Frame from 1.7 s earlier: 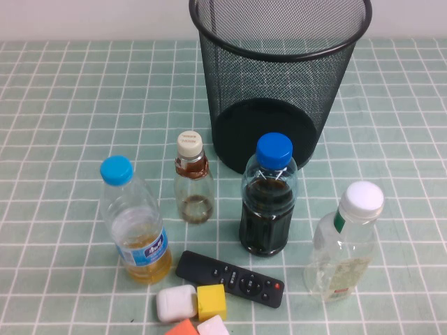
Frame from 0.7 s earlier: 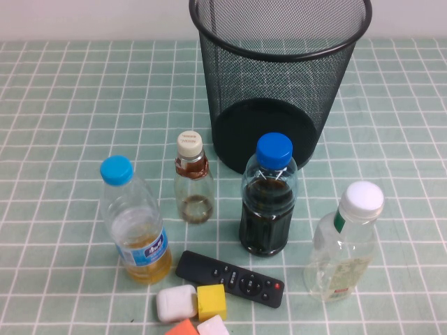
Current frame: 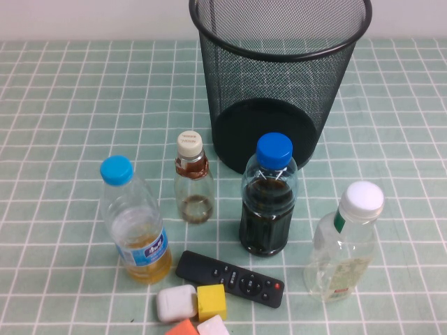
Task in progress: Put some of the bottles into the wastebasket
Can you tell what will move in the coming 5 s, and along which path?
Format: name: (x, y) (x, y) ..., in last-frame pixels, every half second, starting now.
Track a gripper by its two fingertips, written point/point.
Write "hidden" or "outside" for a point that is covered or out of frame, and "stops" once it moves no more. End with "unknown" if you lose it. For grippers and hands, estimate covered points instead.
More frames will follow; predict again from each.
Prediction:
small glass bottle with cream cap: (193, 179) (193, 179) (193, 179) (193, 179) (193, 179) (193, 179) hidden hidden (274, 43) (278, 49) (268, 82)
left gripper: outside (16, 144)/(13, 161) (102, 130)/(95, 144) (197, 128)/(185, 138) (210, 150)/(195, 158) (210, 156)/(192, 165) outside outside (277, 6)/(262, 18) (283, 13)/(266, 27) outside

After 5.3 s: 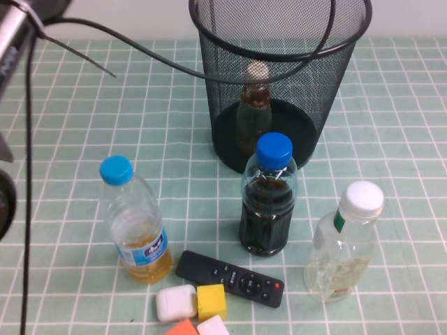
clear plastic bottle with white cap: (344, 245) (344, 245) (344, 245) (344, 245) (344, 245) (344, 245) (350, 247) (365, 251) (443, 61) hidden (287, 47)
left gripper: outside outside outside outside (11, 274)/(24, 286) (34, 300)/(46, 309) (39, 306)/(50, 314) stops
right gripper: outside outside outside outside (400, 167)/(403, 183) (351, 187)/(356, 203) (335, 202)/(343, 218) (351, 205)/(362, 223) outside outside (258, 5)/(275, 15)

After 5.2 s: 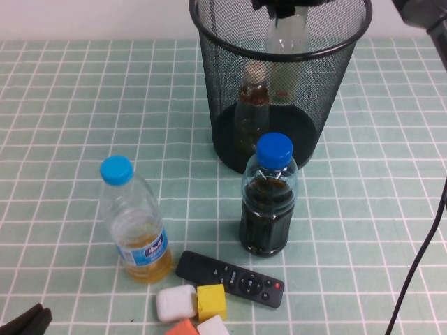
clear plastic bottle with white cap: (287, 47) (293, 88) (292, 87) (288, 85) stops

